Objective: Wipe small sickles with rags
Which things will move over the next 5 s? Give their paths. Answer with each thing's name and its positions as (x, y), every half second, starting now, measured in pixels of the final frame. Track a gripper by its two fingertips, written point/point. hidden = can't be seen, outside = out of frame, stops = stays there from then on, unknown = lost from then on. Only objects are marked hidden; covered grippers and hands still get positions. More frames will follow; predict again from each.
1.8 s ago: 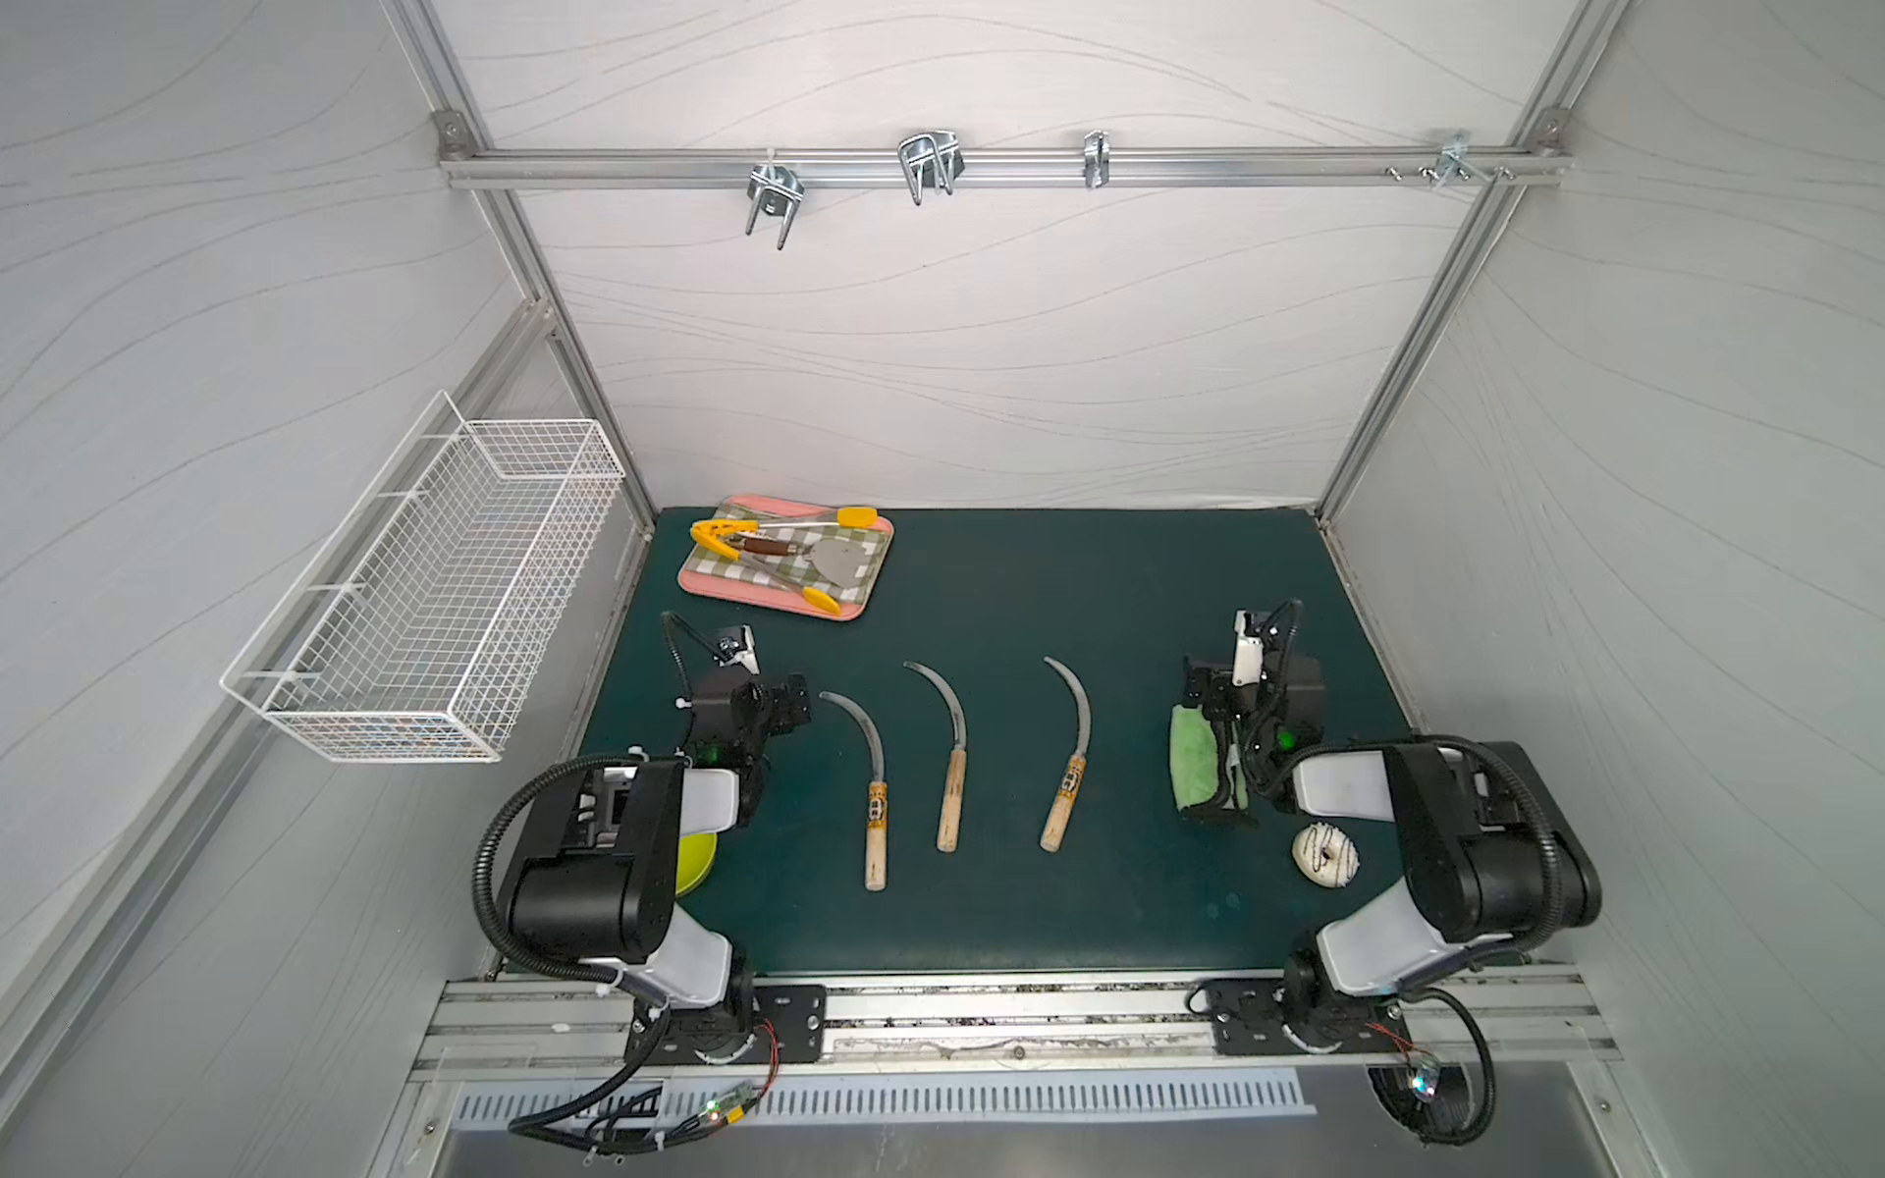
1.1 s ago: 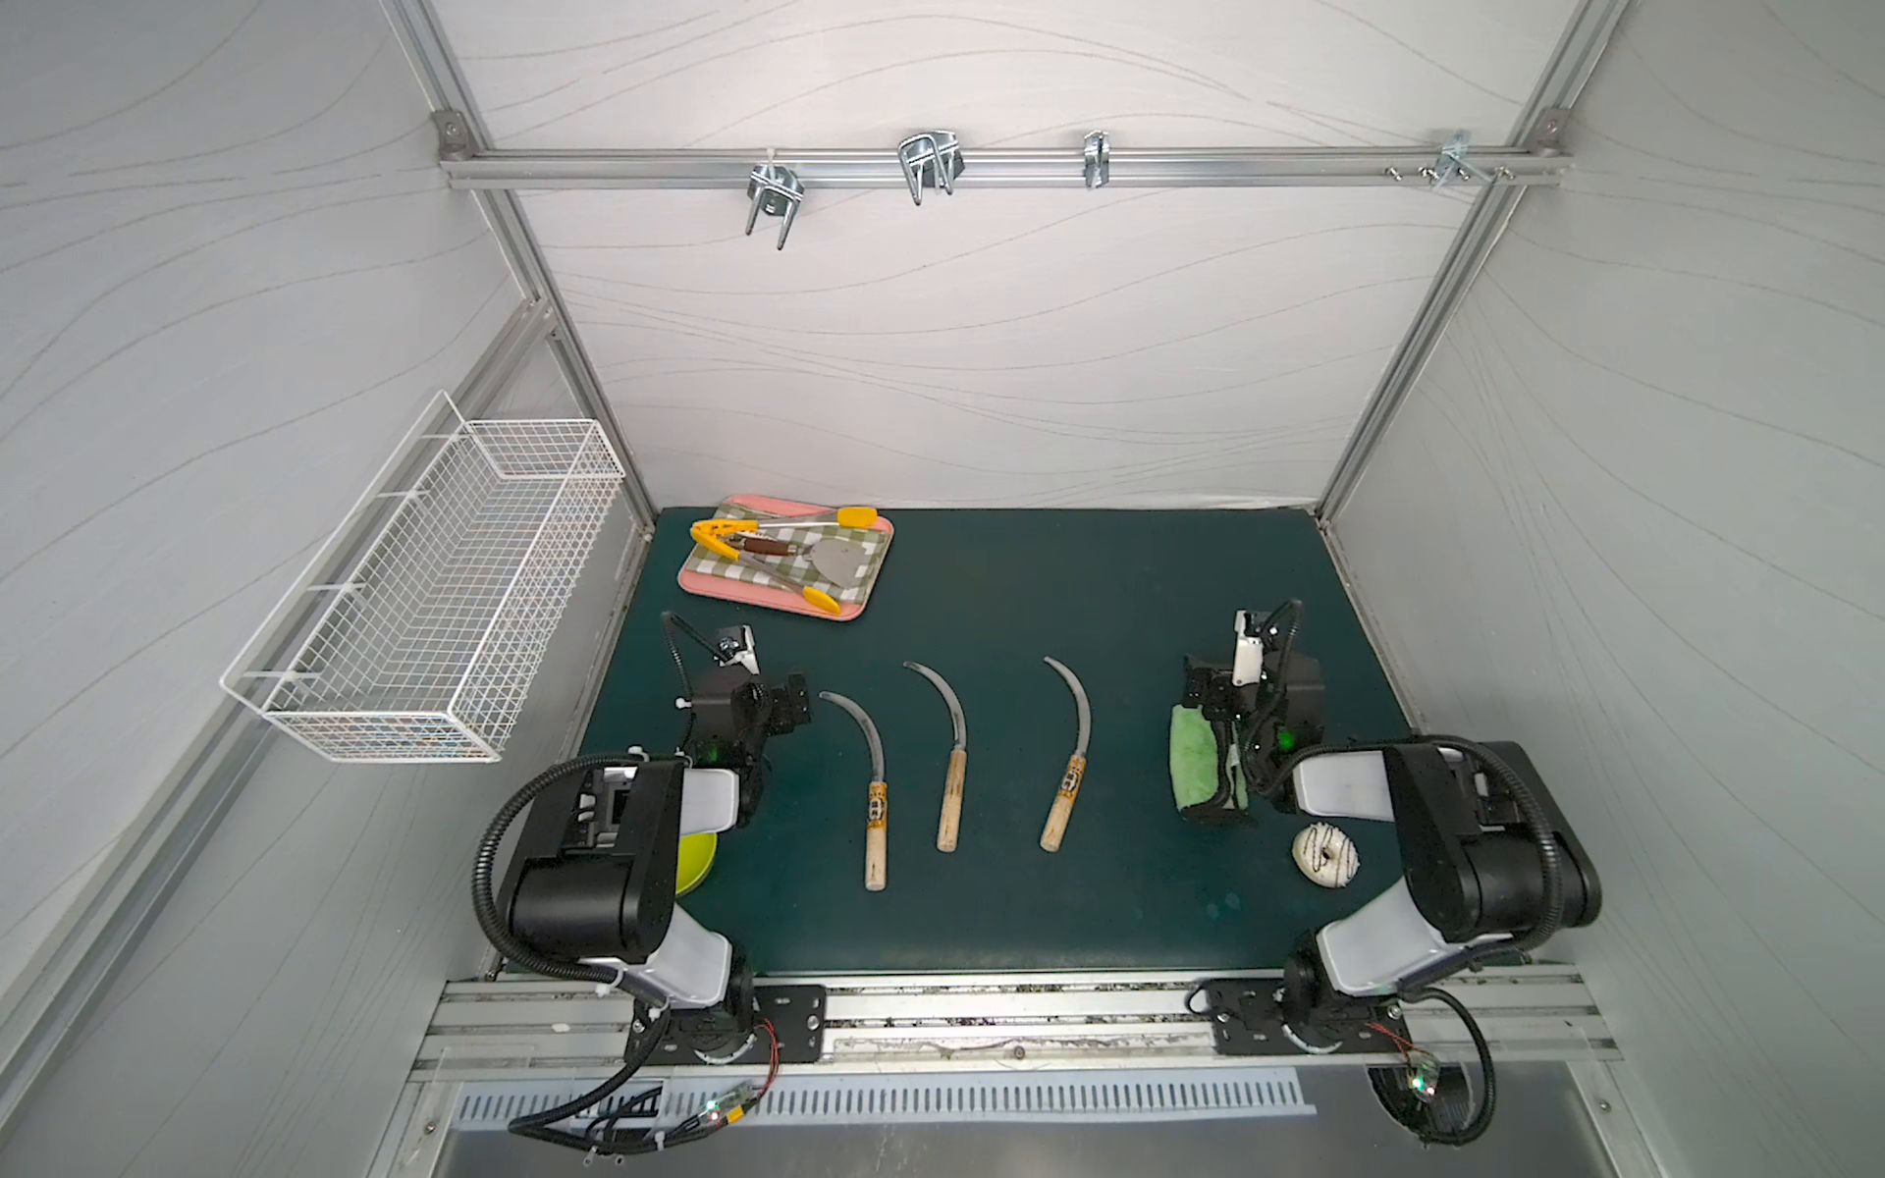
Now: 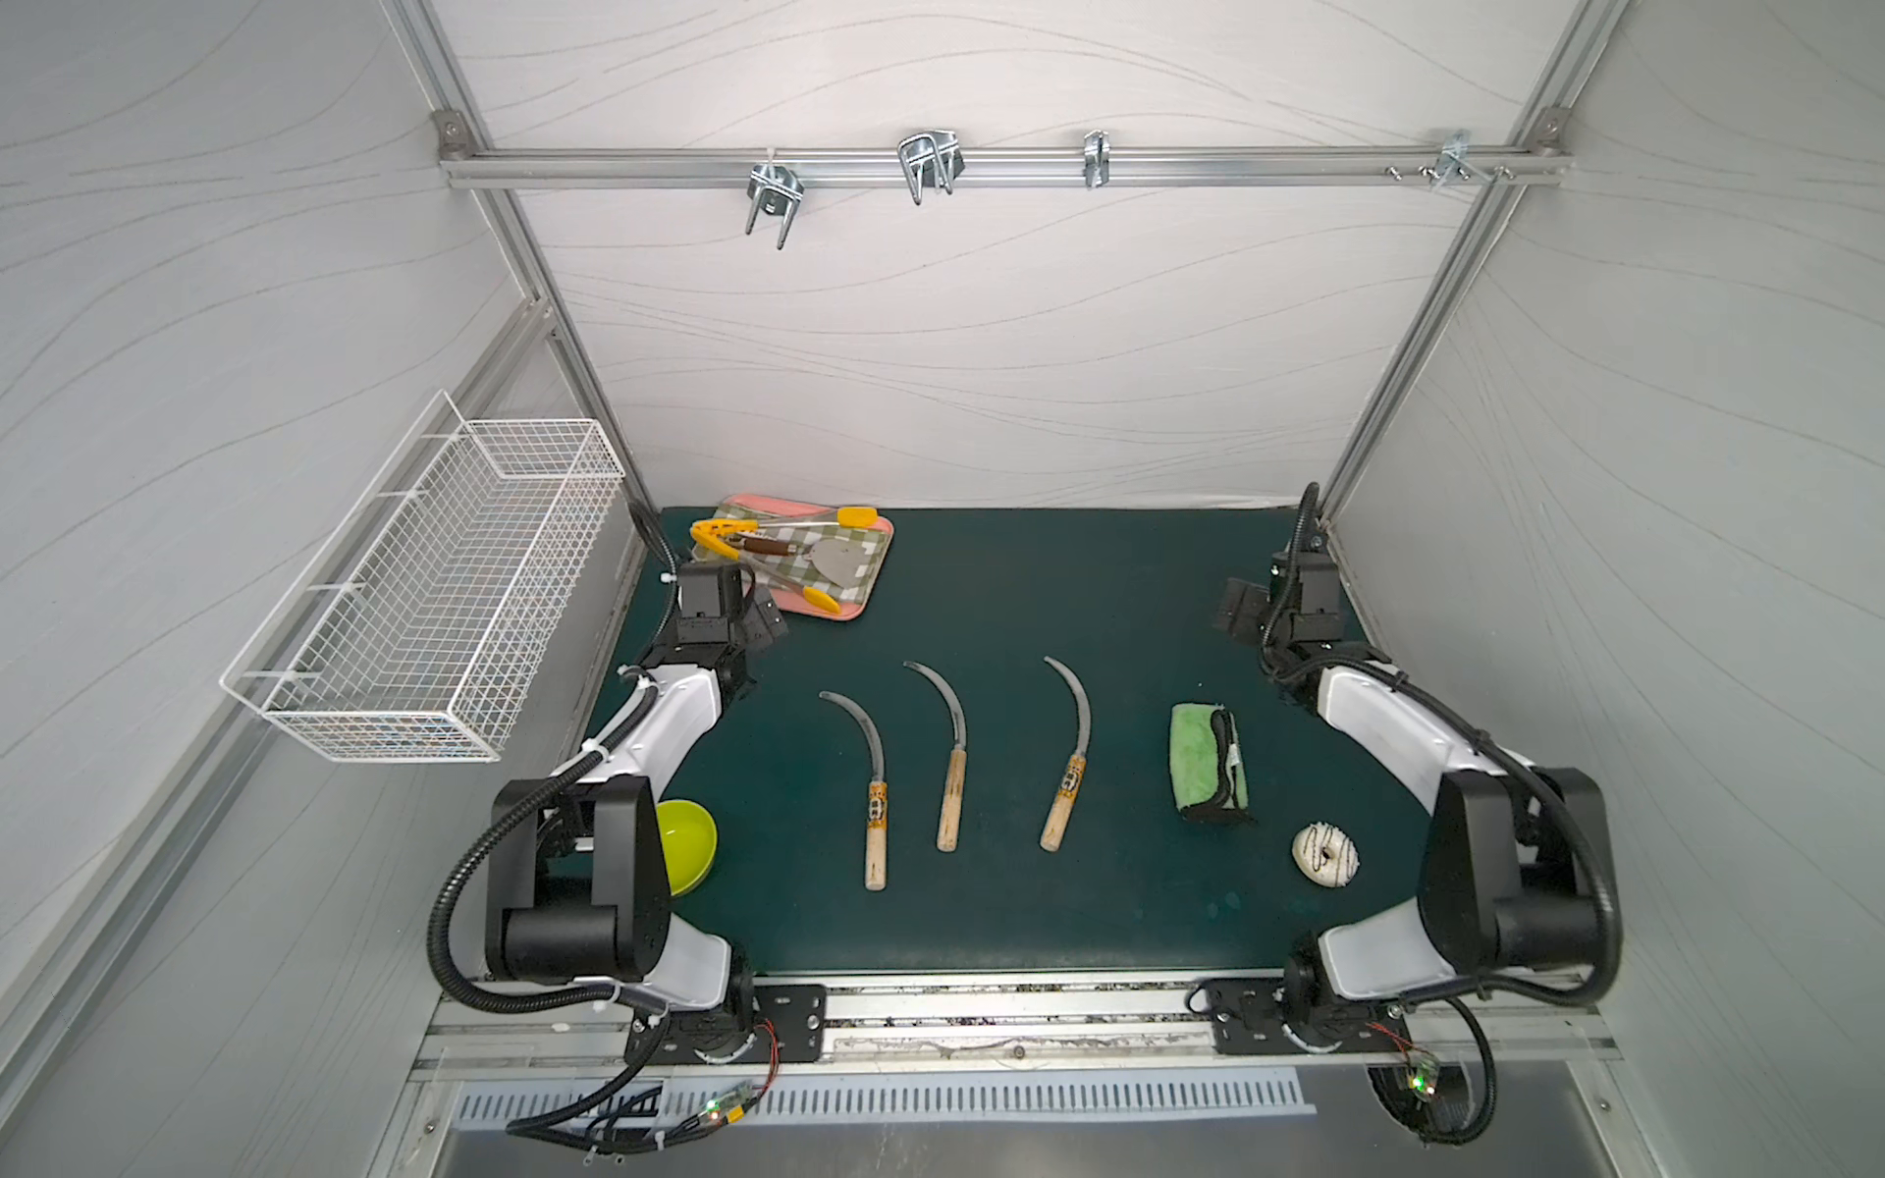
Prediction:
small sickle with wooden handle: (1069, 766) (1069, 766) (1069, 766) (1069, 766) (1069, 766) (1069, 766) (1069, 766) (1076, 763) (1090, 758) (1104, 752) (1124, 740)
green rag: (1208, 760) (1208, 760) (1208, 760) (1208, 760) (1206, 758) (1208, 741) (1212, 721) stops
left gripper: (754, 604)/(783, 627) (847, 680)/(881, 690) (888, 730)/(923, 730) (909, 759)/(945, 753) (935, 784)/(968, 776) (991, 828)/(1022, 822) (1037, 854)/(1067, 853) (1049, 850)/(1078, 847) (1055, 843)/(1083, 833) (1062, 835)/(1088, 819) (1074, 820)/(1099, 809)
right gripper: (1219, 618)/(1249, 630) (1196, 674)/(1230, 684) (1185, 718)/(1225, 732) (1183, 743)/(1227, 759) (1193, 746)/(1222, 758) (1203, 733)/(1216, 741) (1206, 715)/(1218, 724) stops

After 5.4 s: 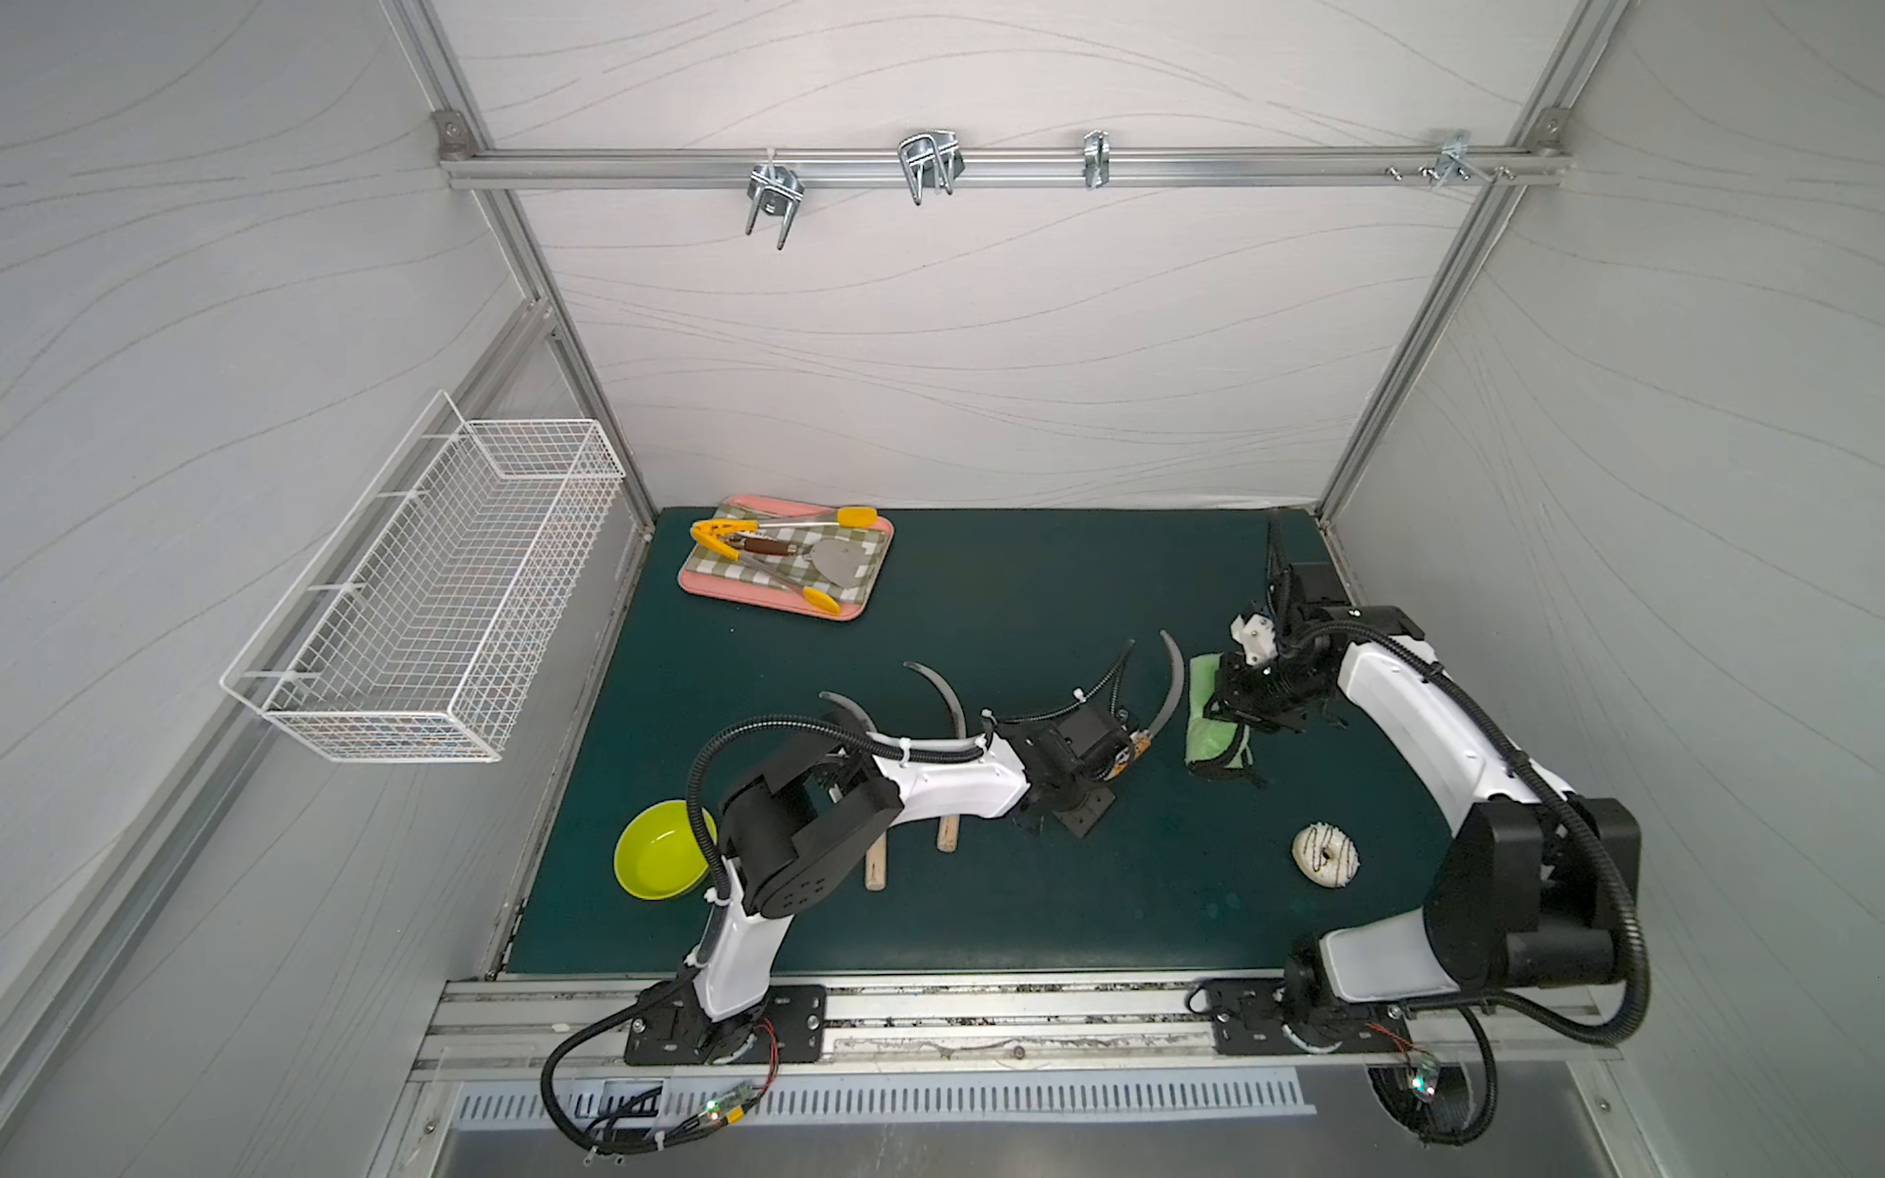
green rag: (1216, 710) (1216, 710) (1211, 712) (1190, 720) (1158, 722) (1144, 724) (1139, 724) (1135, 722) (1129, 729) (1116, 766) (1116, 775)
right gripper: (1211, 704)/(1222, 713) (1209, 704)/(1221, 713) (1200, 706)/(1212, 715) (1180, 714)/(1192, 723) (1152, 716)/(1163, 724) (1136, 718)/(1148, 727) (1132, 718)/(1144, 727) (1130, 717)/(1142, 725) (1126, 723)/(1137, 732) (1113, 760)/(1125, 769) (1113, 769)/(1125, 777)

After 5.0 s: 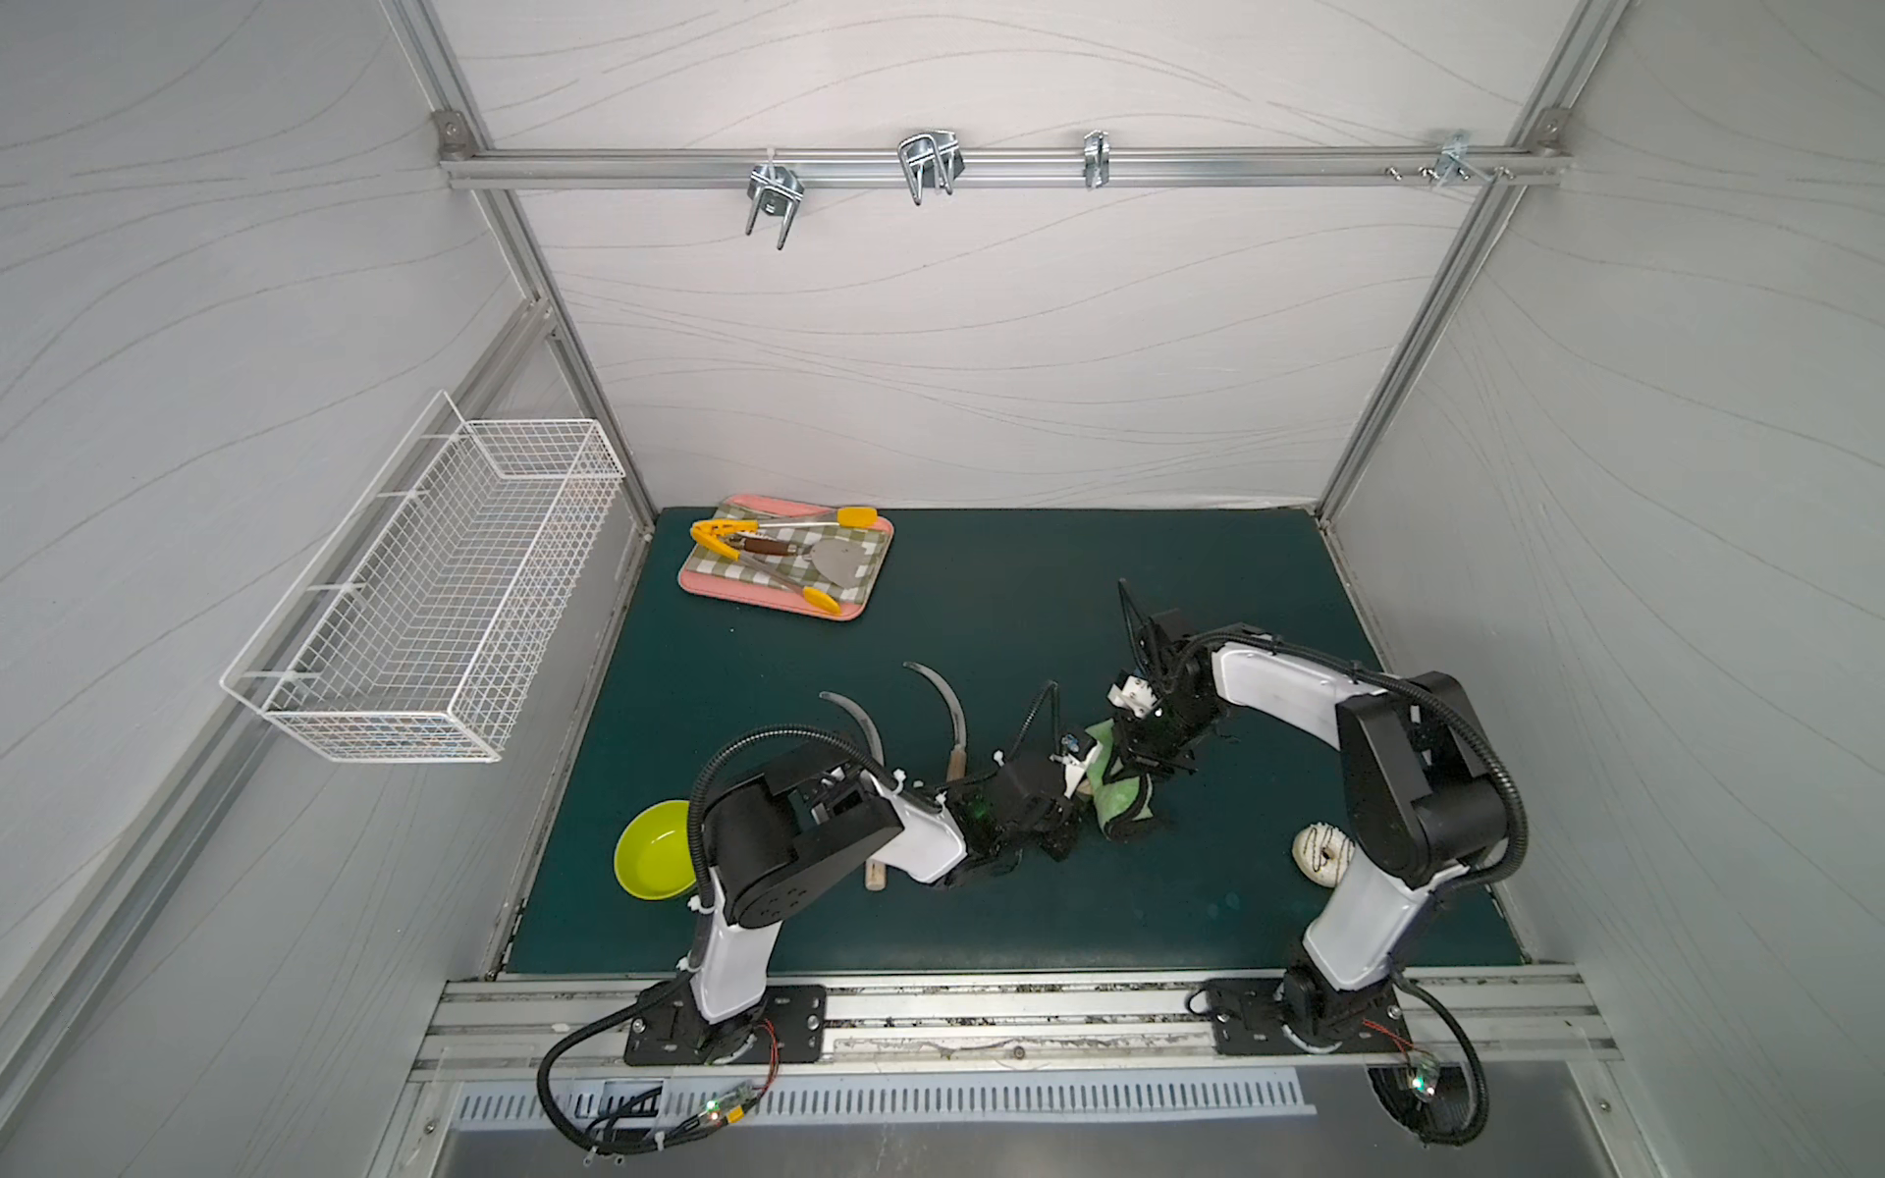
green rag: (1116, 775) (1166, 733) (1147, 726) (1117, 732) (1124, 708) (1119, 724) (1111, 742) (1146, 707) (1162, 681) (1185, 695) (1199, 703)
left gripper: (1072, 789)/(1087, 804) (1069, 780)/(1084, 795) (1069, 780)/(1084, 795) (1069, 780)/(1084, 795) (1069, 780)/(1084, 795) (1069, 780)/(1084, 795) (1069, 780)/(1084, 795) (1073, 779)/(1087, 793) (1082, 774)/(1097, 788) (1096, 759)/(1113, 774) (1104, 749)/(1122, 763)
right gripper: (1113, 769)/(1125, 777) (1163, 730)/(1175, 739) (1142, 720)/(1154, 729) (1113, 726)/(1125, 735) (1124, 702)/(1135, 711) (1117, 719)/(1129, 727) (1107, 737)/(1119, 745) (1140, 702)/(1152, 711) (1156, 678)/(1168, 687) (1179, 692)/(1191, 701) (1193, 700)/(1205, 709)

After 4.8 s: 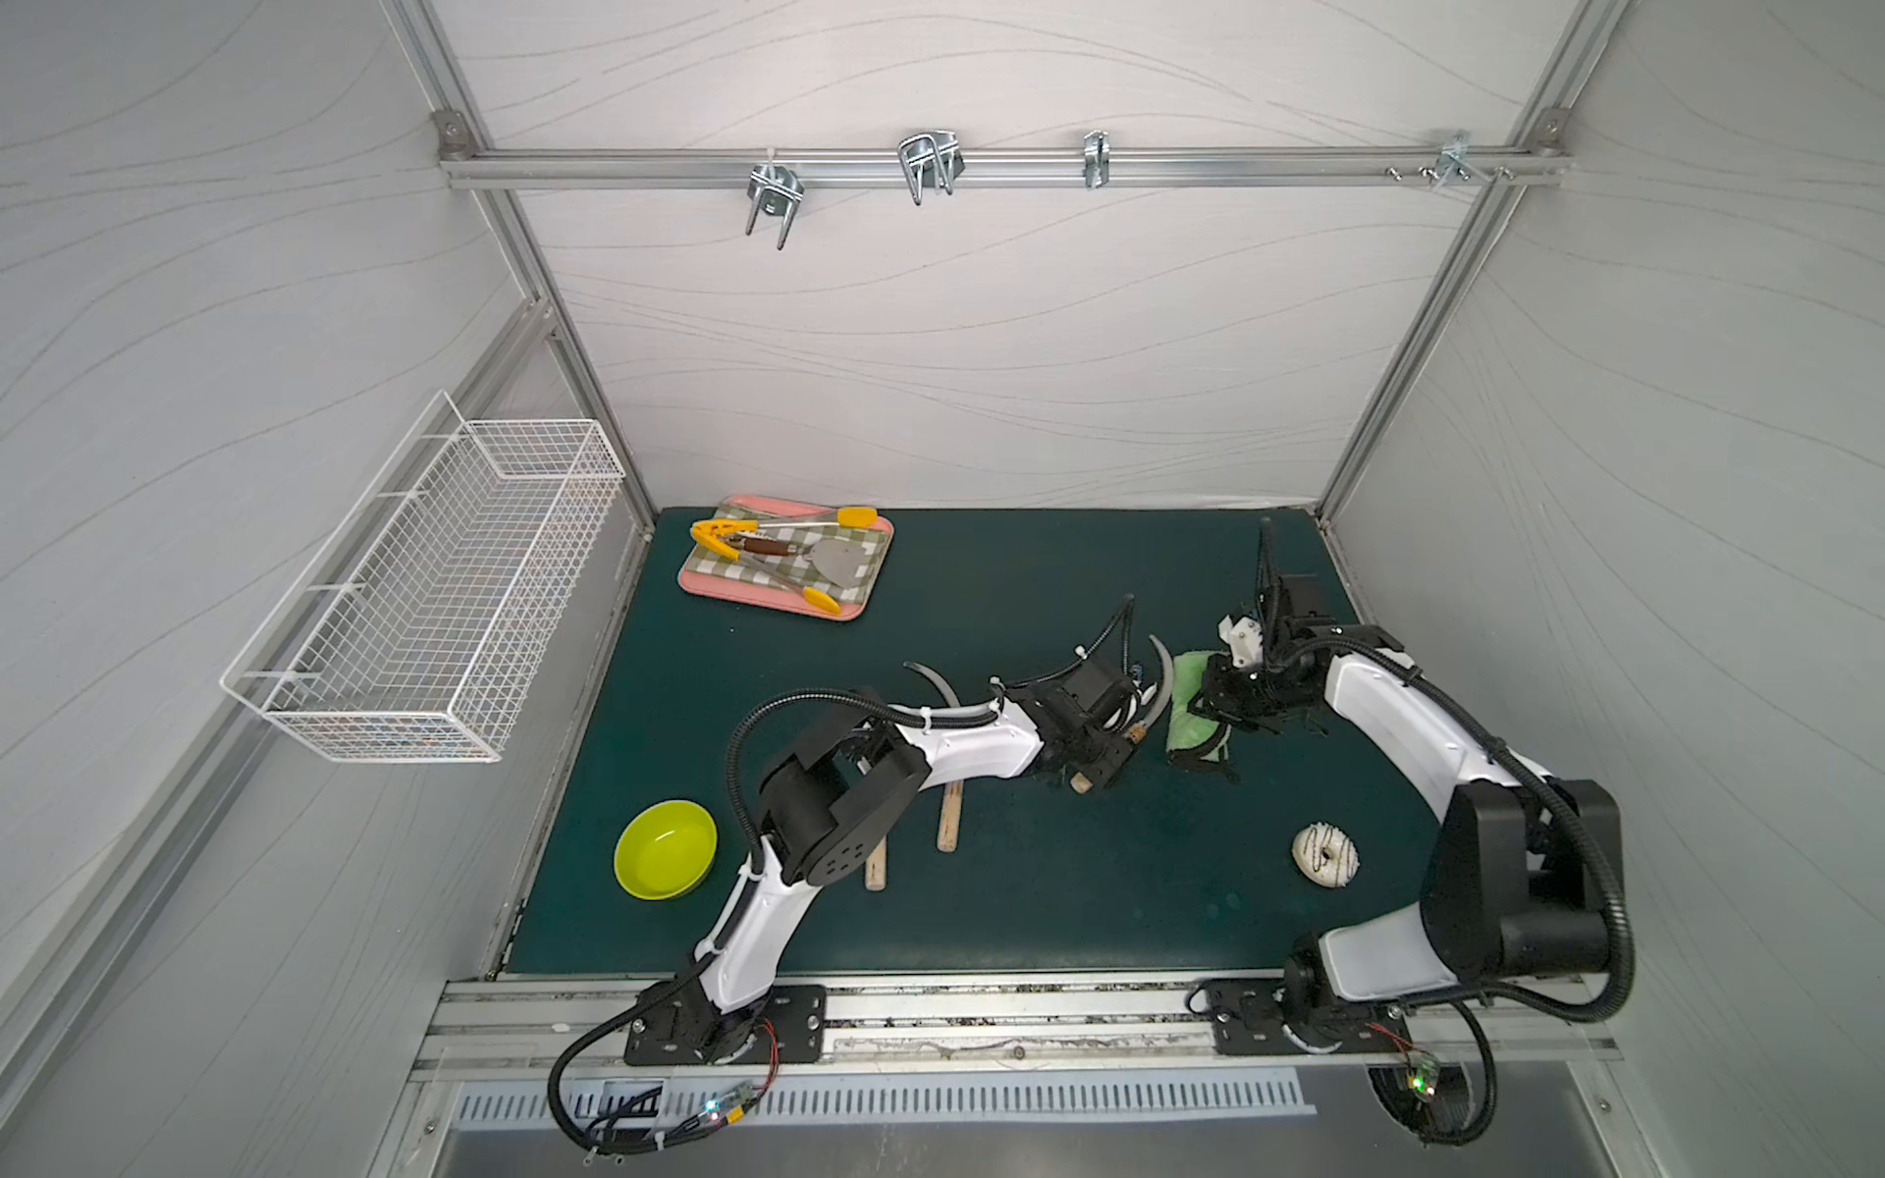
small sickle with wooden handle: (1131, 727) (1134, 722) (1096, 751) (1093, 757) stops
green rag: (1199, 704) (1199, 701) (1181, 663) (1133, 660) (1128, 682) (1131, 736) (1125, 651) (1122, 660) (1137, 698) (1134, 724) (1143, 645)
left gripper: (1104, 751)/(1122, 766) (1104, 745)/(1122, 760) (1066, 775)/(1084, 789) (1063, 783)/(1081, 798) (1063, 783)/(1081, 798) (1063, 783)/(1081, 798) (1072, 792)/(1090, 807) stops
right gripper: (1193, 701)/(1205, 710) (1193, 698)/(1205, 707) (1175, 660)/(1187, 669) (1127, 653)/(1139, 662) (1125, 673)/(1137, 682) (1125, 724)/(1137, 733) (1119, 645)/(1131, 654) (1119, 651)/(1131, 660) (1134, 692)/(1146, 701) (1131, 719)/(1143, 727) (1140, 639)/(1152, 648)

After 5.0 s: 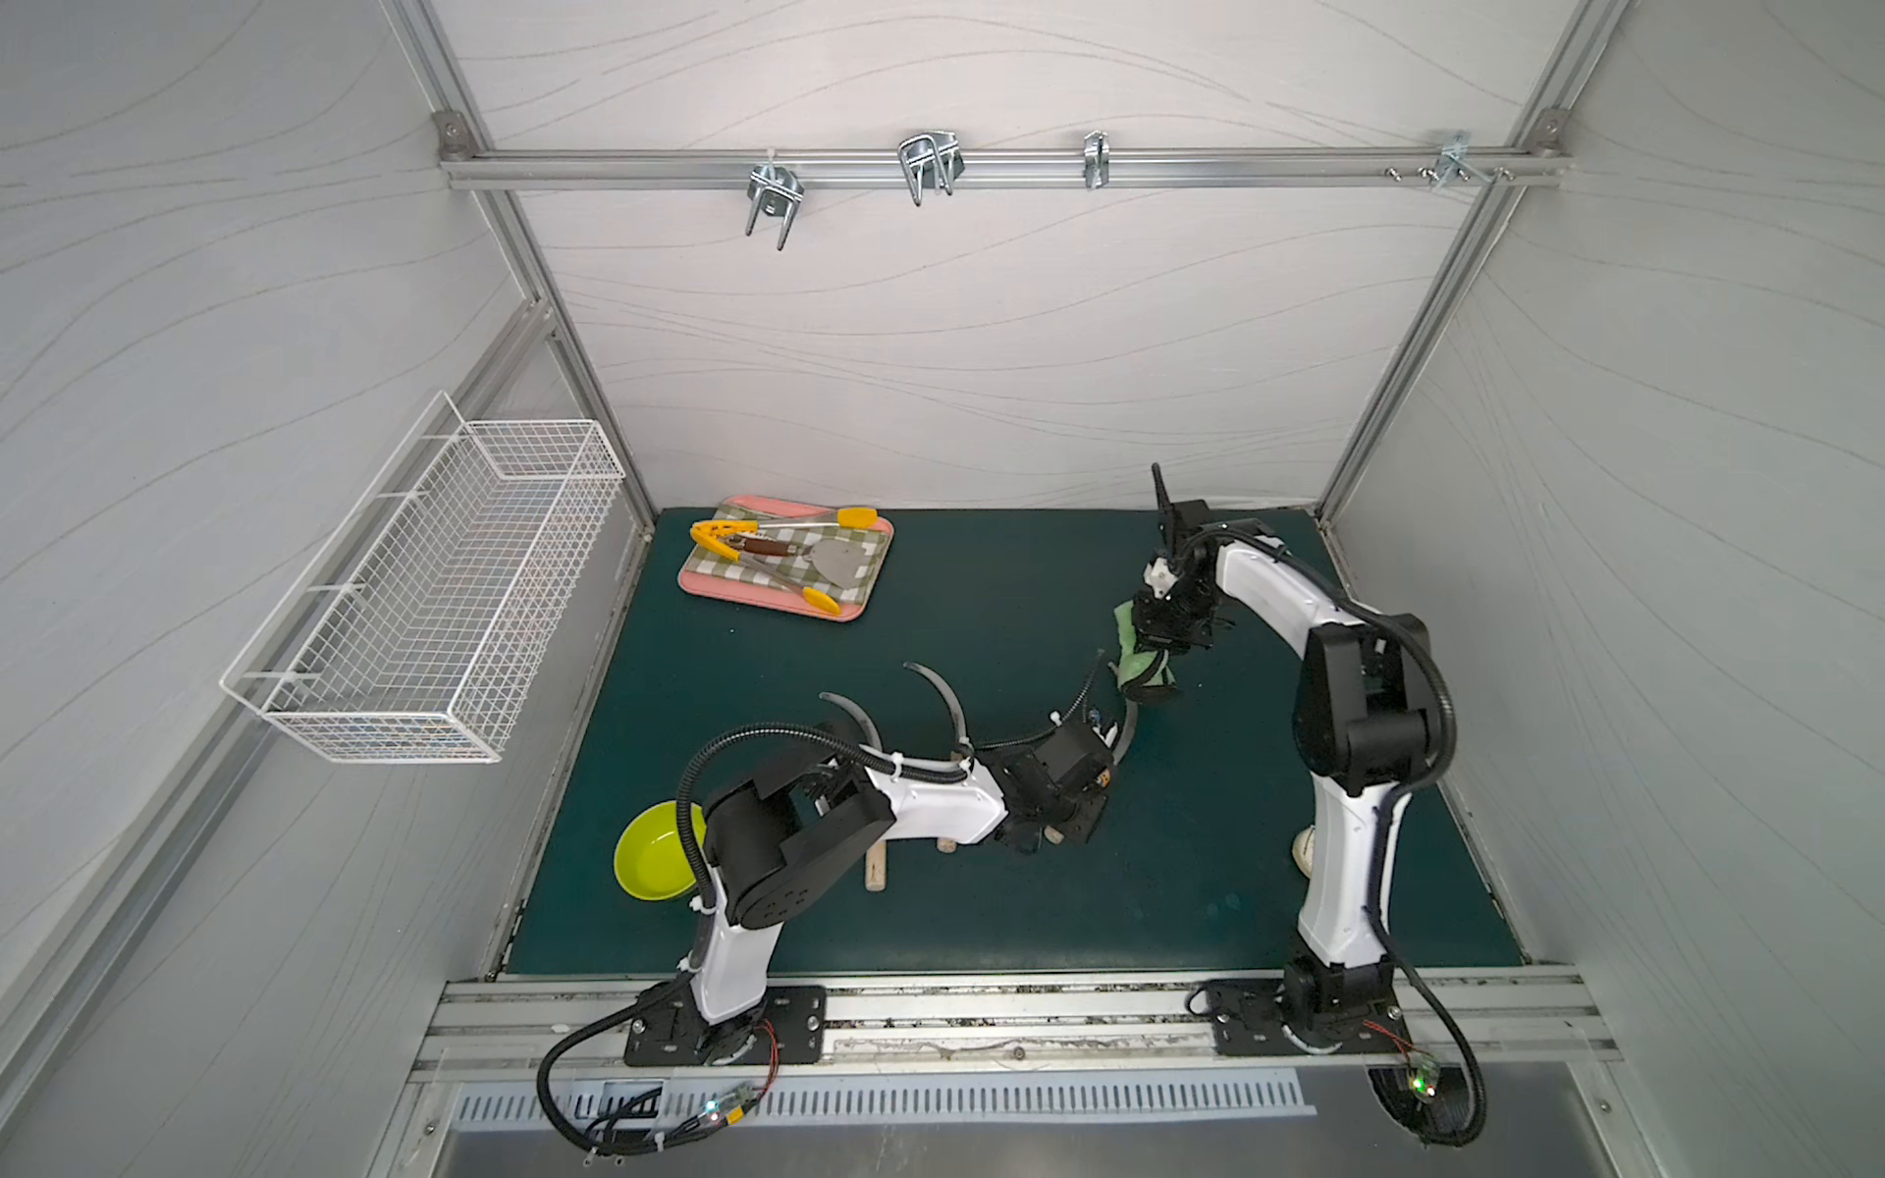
small sickle with wooden handle: (1102, 766) (1102, 766) (1102, 766) (1102, 766) (1102, 766) (1102, 766) (1060, 736) (1063, 674) stops
green rag: (1143, 645) (1153, 673) (1164, 702) (1175, 730) (1177, 746) (1175, 748) (1172, 724) (1152, 671) (1131, 630) (1099, 630) (1093, 648)
left gripper: (1078, 798)/(1096, 810) (1080, 799)/(1099, 811) (1082, 800)/(1102, 812) (1084, 801)/(1104, 813) (1088, 792)/(1109, 804) (1093, 786)/(1113, 798) (1040, 754)/(1060, 763) (1069, 680)/(1069, 695) (1075, 651)/(1075, 666) (1069, 654)/(1069, 669) (1063, 663)/(1063, 677)
right gripper: (1140, 639)/(1152, 648) (1150, 669)/(1161, 677) (1159, 698)/(1171, 707) (1169, 727)/(1181, 736) (1172, 743)/(1183, 752) (1169, 745)/(1181, 754) (1163, 722)/(1172, 733) (1134, 666)/(1137, 677) (1116, 624)/(1119, 636) (1081, 624)/(1084, 636) (1078, 645)/(1081, 657)

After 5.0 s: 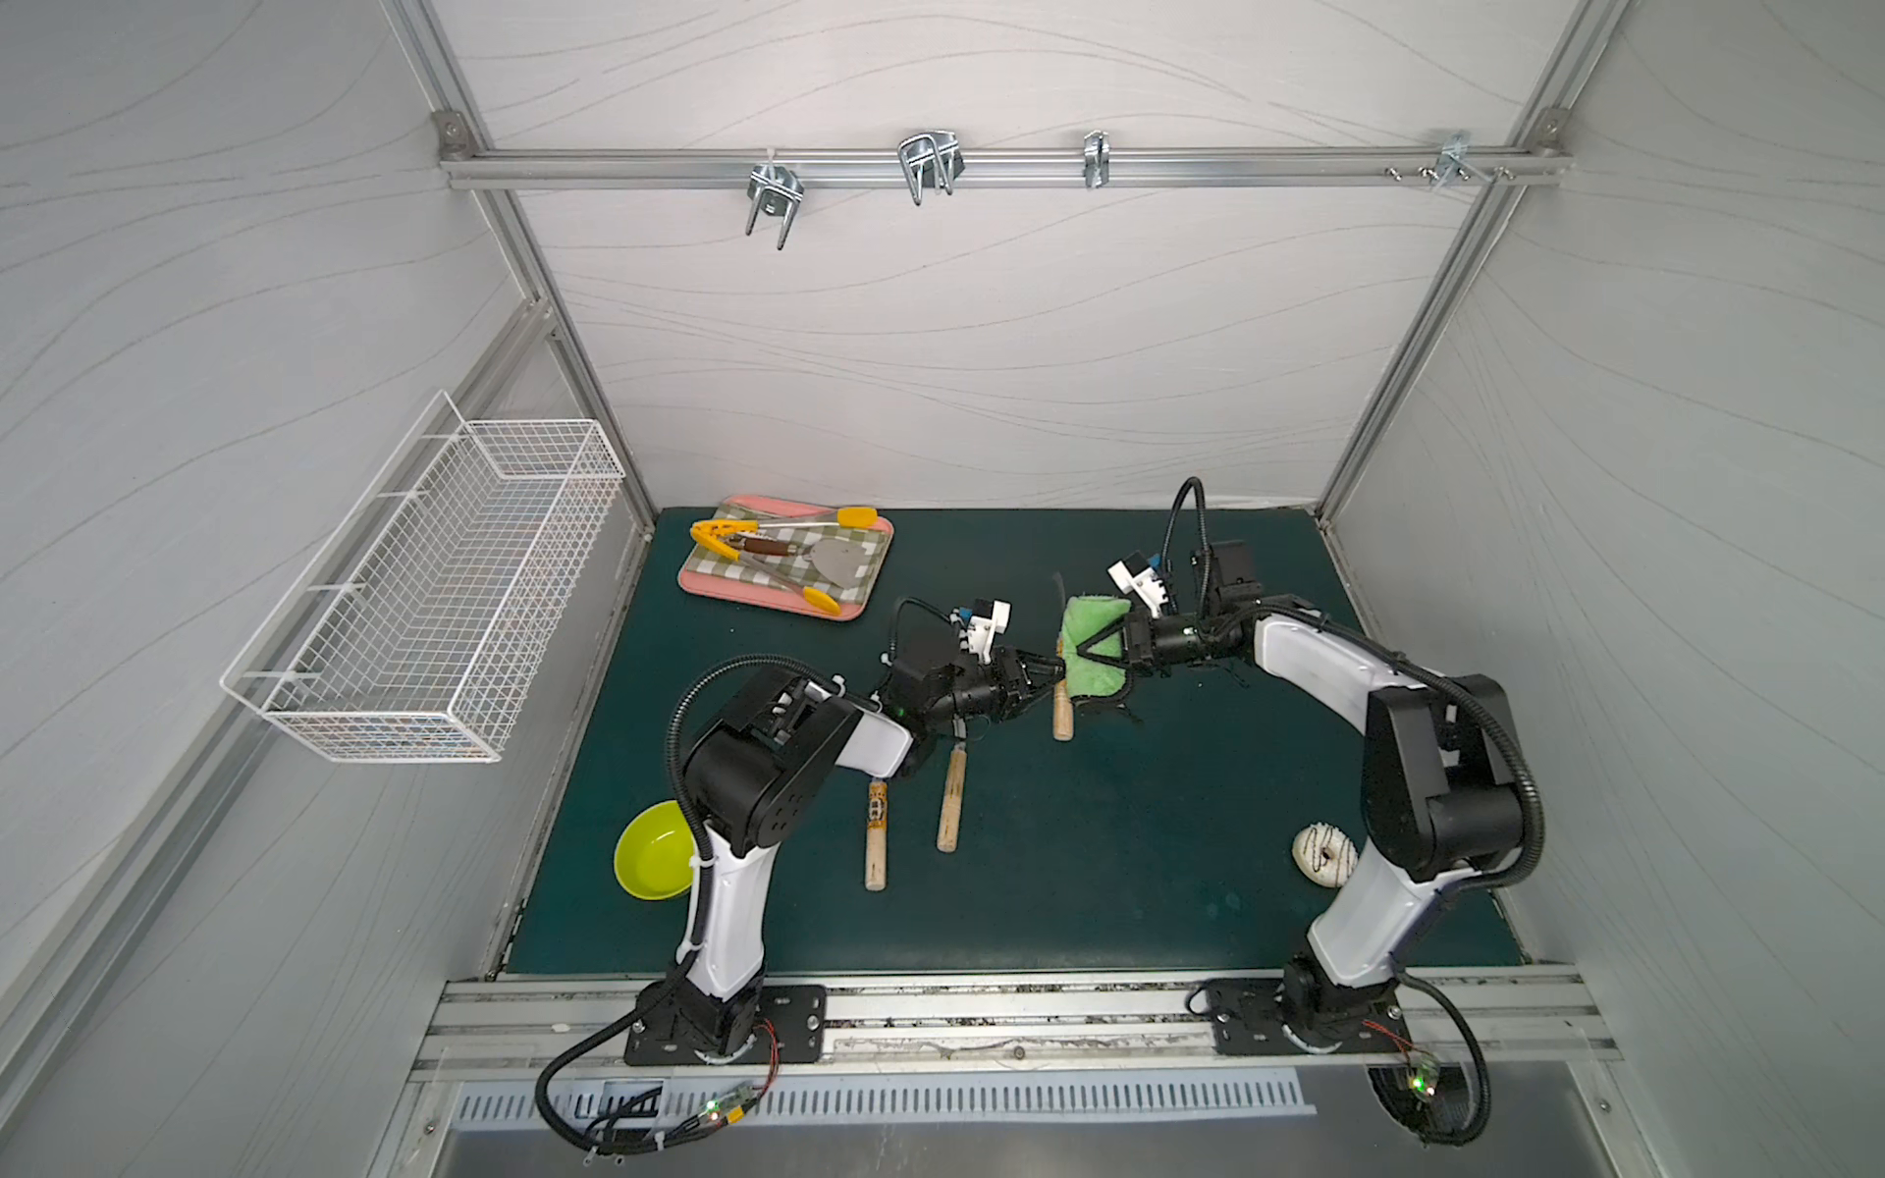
small sickle with wooden handle: (1063, 663) (1063, 664) (1064, 650) (1066, 613) (1062, 616) (1058, 618) (1060, 618) (1063, 618) (1063, 614) (1062, 609) (1051, 604)
green rag: (1093, 648) (1096, 655) (1101, 662) (1126, 630) (1106, 592) (1102, 624) (1103, 607) (1104, 589) (1092, 638) (1082, 697) (1107, 713)
left gripper: (1063, 663)/(1063, 677) (1063, 664)/(1063, 679) (1065, 648)/(1065, 662) (1071, 613)/(1071, 625) (1069, 613)/(1069, 628) (1066, 616)/(1066, 630) (1065, 617)/(1065, 630) (1064, 618)/(1064, 630) (1065, 614)/(1063, 626) (1065, 609)/(1062, 621) (1054, 604)/(1051, 616)
right gripper: (1078, 645)/(1081, 657) (1078, 652)/(1081, 664) (1083, 659)/(1086, 671) (1109, 625)/(1112, 637) (1087, 588)/(1090, 600) (1079, 618)/(1081, 630) (1081, 601)/(1084, 613) (1083, 584)/(1086, 595) (1071, 631)/(1074, 643) (1061, 689)/(1064, 701) (1087, 707)/(1090, 719)

